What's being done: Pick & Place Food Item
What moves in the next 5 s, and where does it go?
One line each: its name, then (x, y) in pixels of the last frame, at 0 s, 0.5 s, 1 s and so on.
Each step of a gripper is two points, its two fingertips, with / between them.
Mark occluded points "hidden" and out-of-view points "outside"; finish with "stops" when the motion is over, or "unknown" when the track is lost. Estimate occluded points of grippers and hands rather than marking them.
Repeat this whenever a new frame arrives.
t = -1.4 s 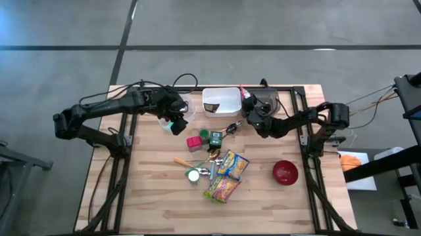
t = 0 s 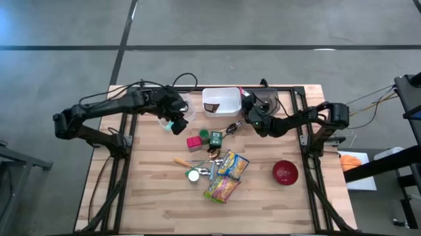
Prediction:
robot's left gripper: (184, 116)/(188, 123) (184, 116)/(188, 123) (184, 116)/(187, 123) (183, 116)/(187, 123) (184, 116)/(188, 122) (184, 117)/(188, 124) (183, 118)/(187, 124) (183, 118)/(187, 125) (183, 118)/(187, 125) (183, 118)/(187, 125) (183, 130)/(186, 138)
robot's right gripper: (242, 95)/(243, 99) (241, 93)/(240, 101) (229, 88)/(227, 95) (244, 99)/(248, 100) (255, 114)/(255, 114) (255, 111)/(255, 111) (253, 113)/(253, 113) (256, 106)/(256, 106) (247, 124)/(250, 122) (237, 140)/(240, 133) (228, 139)/(231, 132)

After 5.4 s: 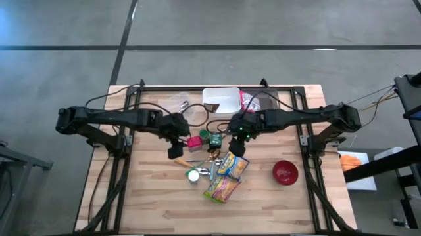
pink-lidded spice container: (194, 144) (194, 144) (195, 143) (195, 143) (193, 144) (192, 144) (198, 141) (203, 138) (205, 139) (209, 137) (209, 137)
robot's left gripper: (187, 136)/(187, 145) (188, 135)/(190, 149) (191, 136)/(193, 151) (191, 140)/(192, 148) (187, 142)/(187, 151) (190, 136)/(191, 145) (197, 132)/(198, 141) (198, 133)/(198, 142) (203, 133)/(203, 143) (205, 131)/(205, 141) (205, 131)/(205, 141)
robot's right gripper: (229, 143)/(232, 136) (233, 139)/(236, 131) (248, 130)/(251, 124) (247, 130)/(250, 123) (245, 132)/(248, 125) (236, 135)/(238, 128) (220, 143)/(221, 136) (213, 152)/(214, 139) (211, 146)/(213, 131) stops

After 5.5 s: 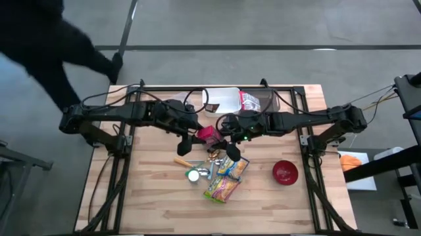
pink-lidded spice container: (210, 136) (211, 138) (213, 139) (212, 139) (211, 140) (209, 130) (207, 103) (207, 95) (208, 99) (210, 103) (209, 104)
robot's left gripper: (206, 131)/(205, 141) (201, 126)/(202, 144) (207, 127)/(208, 142) (212, 134)/(211, 148) (212, 136)/(211, 145) (203, 126)/(203, 135) (200, 97)/(202, 105) (207, 84)/(208, 91) (207, 91)/(207, 98) (208, 99)/(208, 106) (207, 103)/(207, 110)
robot's right gripper: (212, 145)/(212, 137) (215, 147)/(216, 139) (215, 148)/(216, 140) (215, 150)/(216, 142) (215, 149)/(215, 141) (215, 153)/(217, 139) (234, 144)/(237, 132) (246, 143)/(250, 130) (243, 149)/(248, 136) (243, 150)/(248, 138) (244, 153)/(249, 140)

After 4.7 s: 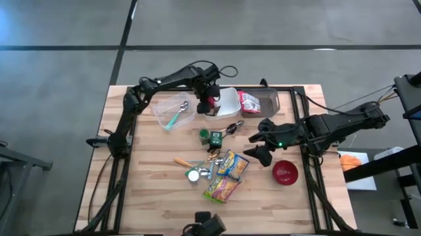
robot's left gripper: (208, 100)/(208, 107) (207, 103)/(207, 110) (206, 100)/(207, 110) (203, 93)/(204, 105) (205, 104)/(206, 117) (197, 135)/(198, 146) (180, 152)/(178, 161) (180, 157)/(177, 166) (180, 157)/(177, 165) (180, 160)/(178, 166) (180, 163)/(180, 164)

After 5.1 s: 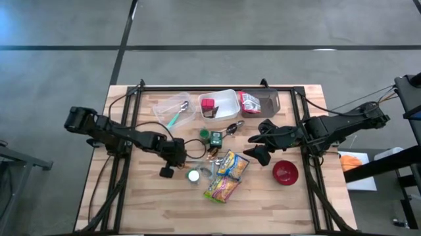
white-capped shaker: (193, 177) (193, 177) (193, 177) (193, 177) (193, 177) (189, 183) stops
robot's left gripper: (180, 165)/(180, 165) (176, 165)/(176, 165) (179, 165)/(178, 168) (189, 162)/(187, 169) (189, 166)/(186, 172) (188, 169)/(187, 170) (188, 167)/(188, 168) (188, 164)/(188, 164) (187, 156)/(186, 158) stops

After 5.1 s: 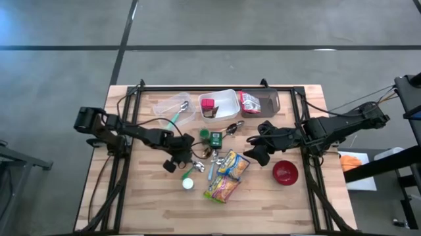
wooden-handled spoon: (187, 160) (188, 160) (187, 158) (188, 152) (189, 141) (207, 129) (208, 126) stops
robot's left gripper: (188, 157)/(185, 160) (187, 158)/(186, 159) (185, 156)/(185, 157) (187, 153)/(187, 154) (187, 140)/(187, 140) (180, 113)/(180, 113) (181, 113)/(181, 113) (187, 118)/(188, 121) (201, 123)/(202, 132) (203, 133)/(202, 142) (204, 132)/(203, 142)

